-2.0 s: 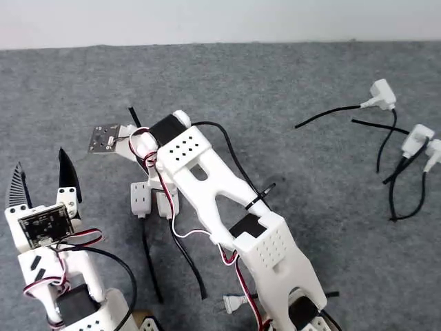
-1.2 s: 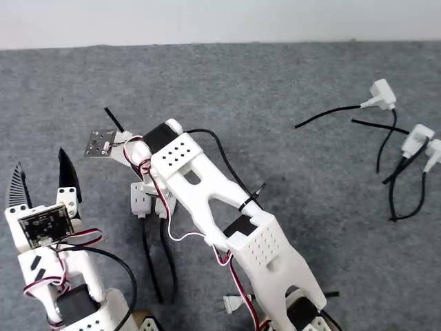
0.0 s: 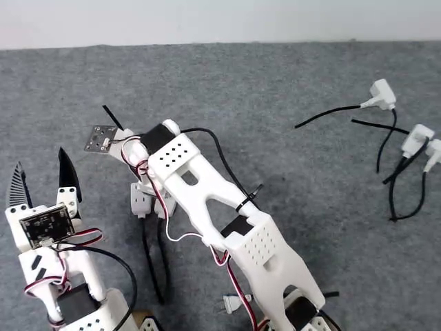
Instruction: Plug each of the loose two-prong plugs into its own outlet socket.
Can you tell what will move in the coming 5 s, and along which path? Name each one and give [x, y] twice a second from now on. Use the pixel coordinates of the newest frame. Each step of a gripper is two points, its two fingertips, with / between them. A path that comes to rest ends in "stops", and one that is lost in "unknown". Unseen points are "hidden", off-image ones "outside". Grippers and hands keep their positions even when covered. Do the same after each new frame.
white two-prong plug with black cord: [150, 170] [152, 171] [151, 167] [150, 164] [150, 159] [150, 134] [145, 127] [139, 139] [142, 143] [145, 145] [147, 146]
left gripper: [19, 161]/[61, 146] [19, 161]/[61, 146] [20, 162]/[61, 147] [20, 162]/[61, 147] [26, 161]/[68, 146] [55, 156]/[100, 144] [114, 145]/[156, 153] [120, 146]/[160, 157] [109, 140]/[154, 150] [104, 140]/[150, 150] [100, 144]/[144, 151]
right gripper: [148, 181]/[161, 172] [150, 182]/[162, 174] [148, 178]/[161, 170] [147, 175]/[161, 167] [147, 170]/[161, 162] [144, 146]/[161, 139] [137, 138]/[156, 132] [131, 150]/[150, 145] [134, 153]/[152, 147] [136, 154]/[155, 150] [138, 155]/[156, 151]

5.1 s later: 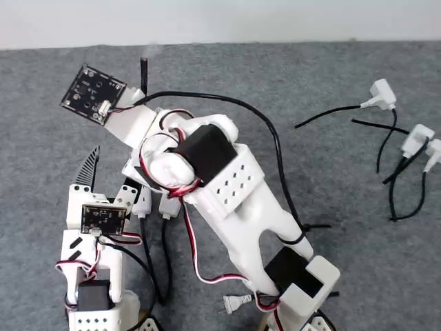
white two-prong plug with black cord: [147, 146] [151, 152] [147, 164] [148, 167] [157, 173] [162, 177] [160, 179] [162, 183] [167, 184] [169, 188] [169, 189]
left gripper: [99, 145]/[143, 151] [70, 149]/[112, 146] [39, 157]/[82, 146] [35, 157]/[77, 145] [38, 156]/[80, 144] [41, 154]/[83, 143] [41, 154]/[83, 143] [41, 154]/[83, 143] [41, 154]/[83, 144] [44, 154]/[86, 144] [47, 154]/[89, 145]
right gripper: [139, 155]/[156, 151] [144, 162]/[161, 157] [144, 174]/[158, 168] [145, 177]/[158, 170] [153, 182]/[167, 176] [158, 187]/[172, 180] [157, 189]/[170, 182] [158, 192]/[172, 186] [162, 193]/[175, 187] [164, 197]/[177, 191] [164, 198]/[177, 192]

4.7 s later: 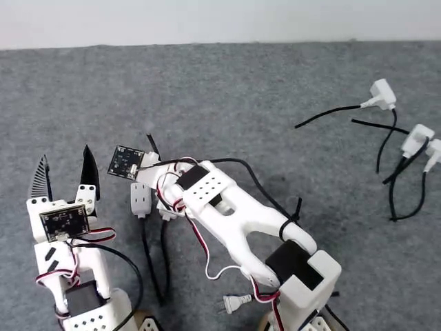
left gripper: [45, 154]/[87, 144] [48, 154]/[90, 145] [52, 154]/[93, 146] [56, 154]/[96, 146] [56, 154]/[97, 146] [59, 154]/[99, 146] [60, 152]/[101, 145] [45, 142]/[79, 136] [47, 134]/[72, 129] [54, 136]/[85, 133] [64, 144]/[103, 141]

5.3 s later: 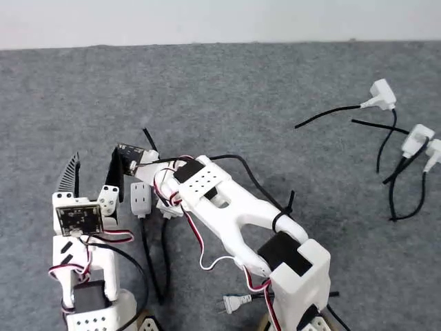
white outlet socket with black cord: [171, 201] [172, 200] [185, 190] [187, 188] [183, 188] [179, 189] [176, 188] [187, 181] [241, 170] hidden hidden
white two-prong plug with black cord: [170, 185] [172, 183] [190, 175] [195, 175] [191, 172] [187, 170] [185, 167] [195, 162] [252, 145] hidden hidden
left gripper: [77, 152]/[116, 146] [78, 155]/[115, 149] [79, 161]/[116, 155] [79, 161]/[116, 155] [71, 162]/[109, 155] [64, 164]/[101, 155] [59, 165]/[95, 154] stops
right gripper: [165, 194]/[178, 188] [167, 192]/[181, 185] [183, 182]/[197, 179] [187, 179]/[201, 181] [183, 176]/[197, 179] [179, 174]/[193, 176] [177, 172]/[192, 173] [187, 165]/[201, 169] [243, 148]/[258, 152] [366, 150]/[381, 157] [418, 154]/[432, 162]

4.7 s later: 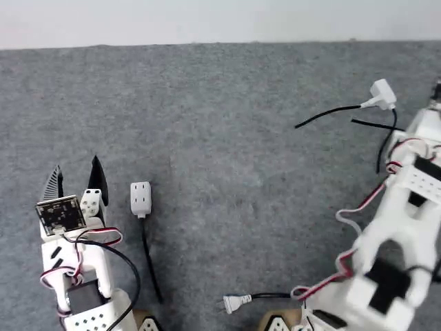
right gripper: [416, 151]/[430, 159] [416, 156]/[434, 163] [397, 160]/[425, 162] [349, 180]/[375, 171] [266, 253]/[280, 229] [244, 299]/[252, 271] [232, 314]/[238, 288] [231, 310]/[237, 290] [228, 304]/[233, 286] [224, 298]/[230, 282] [224, 288]/[230, 275]

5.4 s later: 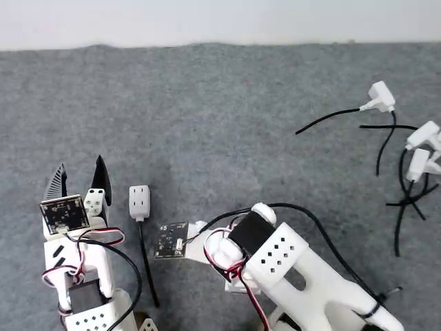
white two-prong plug with black cord: hidden hidden [204, 220] [214, 204] [223, 191] [223, 191] [223, 191] hidden [222, 191] stops
left gripper: [63, 163]/[100, 154] [60, 164]/[97, 155] [57, 163]/[94, 154] [52, 160]/[90, 149] [48, 158]/[88, 146] [45, 163]/[90, 148] [77, 197]/[117, 184] [61, 183]/[101, 171] [9, 206]/[38, 179] [0, 220]/[2, 188] [0, 221]/[2, 189]
right gripper: [234, 272]/[241, 259] [208, 246]/[218, 234] [197, 223]/[209, 214] [207, 206]/[220, 199] [215, 193]/[230, 187] [214, 193]/[231, 185] [212, 193]/[231, 184] [205, 194]/[227, 181] [152, 198]/[174, 184] [128, 201]/[152, 189] [125, 195]/[150, 185]

